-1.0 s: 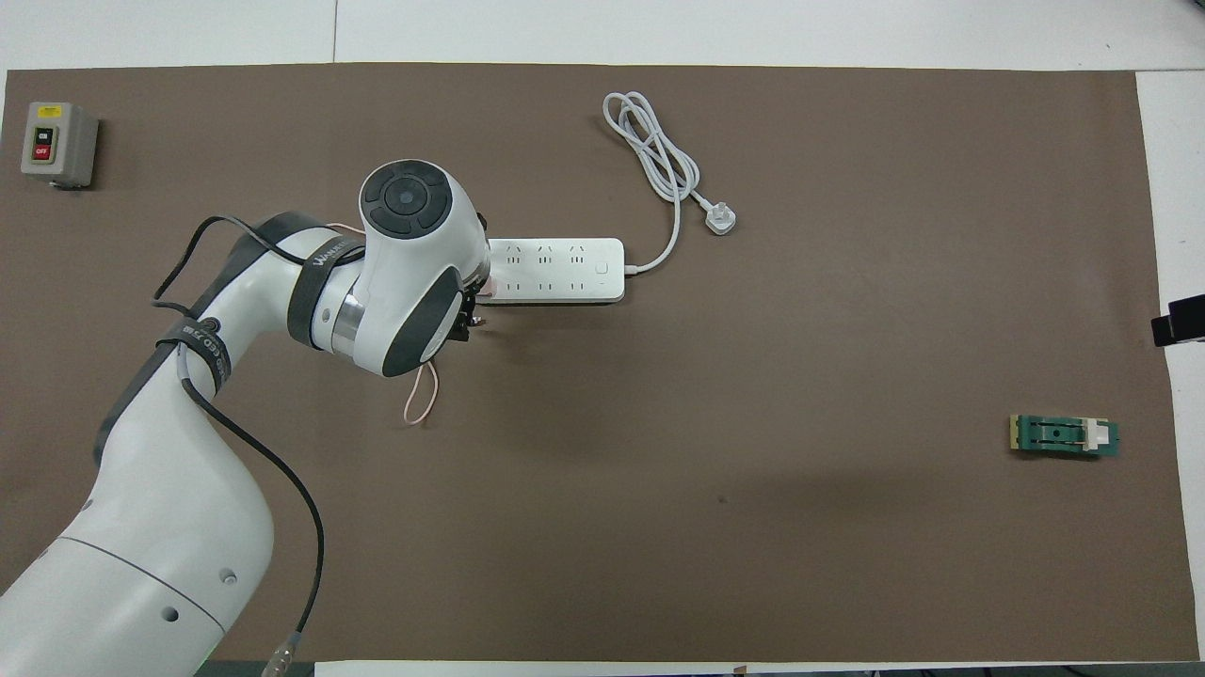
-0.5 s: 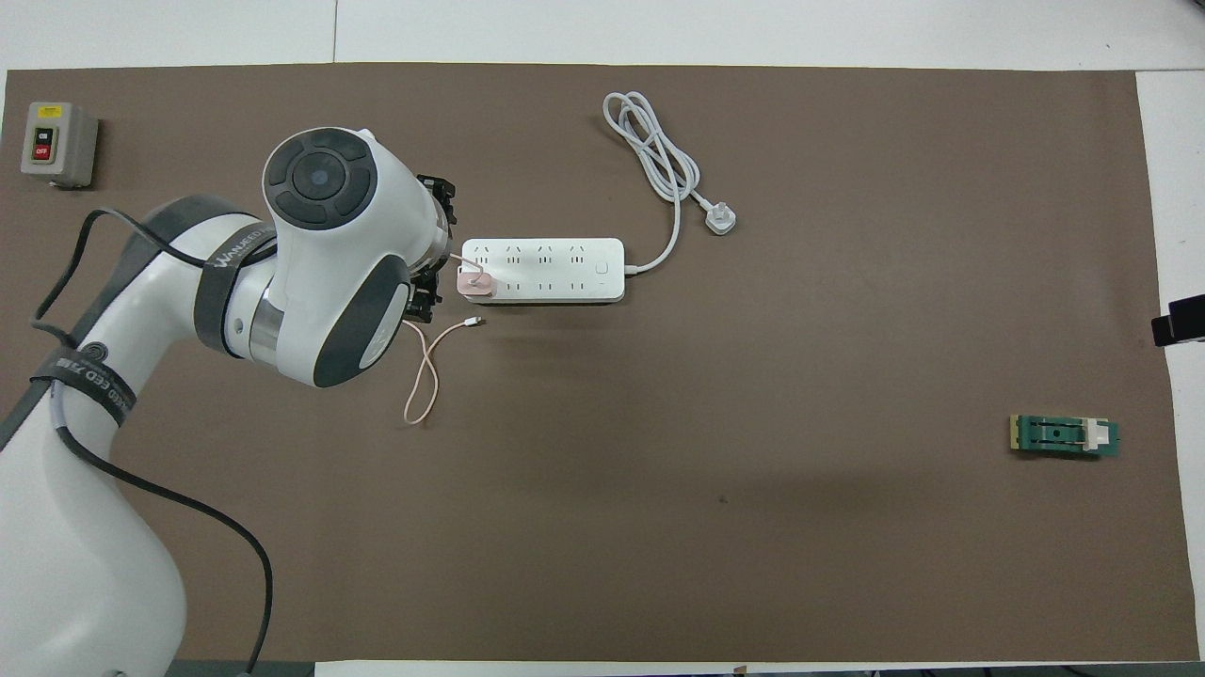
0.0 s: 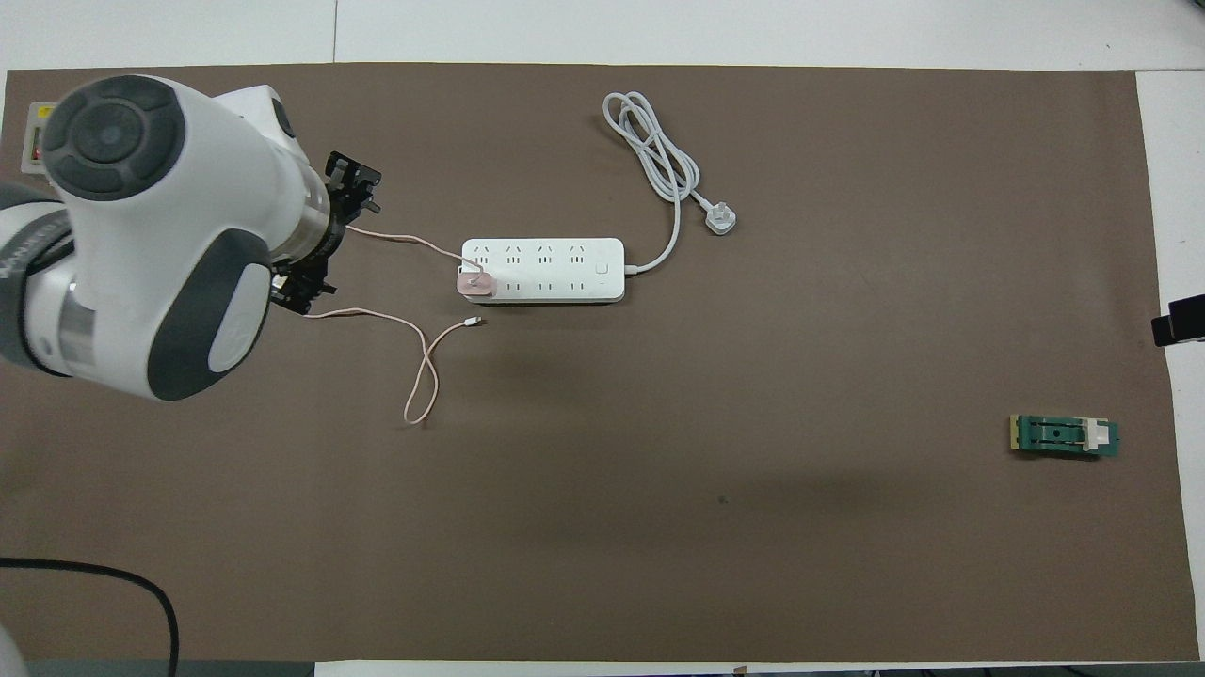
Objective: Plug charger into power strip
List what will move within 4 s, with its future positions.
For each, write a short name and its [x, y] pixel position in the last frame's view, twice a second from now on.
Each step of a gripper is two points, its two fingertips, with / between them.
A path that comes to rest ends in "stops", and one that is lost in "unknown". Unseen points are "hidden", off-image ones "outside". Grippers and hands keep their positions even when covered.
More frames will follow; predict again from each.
robot's left gripper: [364, 208]/[324, 282] [244, 226]/[168, 285] [104, 259]/[3, 283] [107, 279]/[2, 293] [128, 311]/[21, 322] [155, 316]/[52, 324] [157, 303]/[54, 311] stops

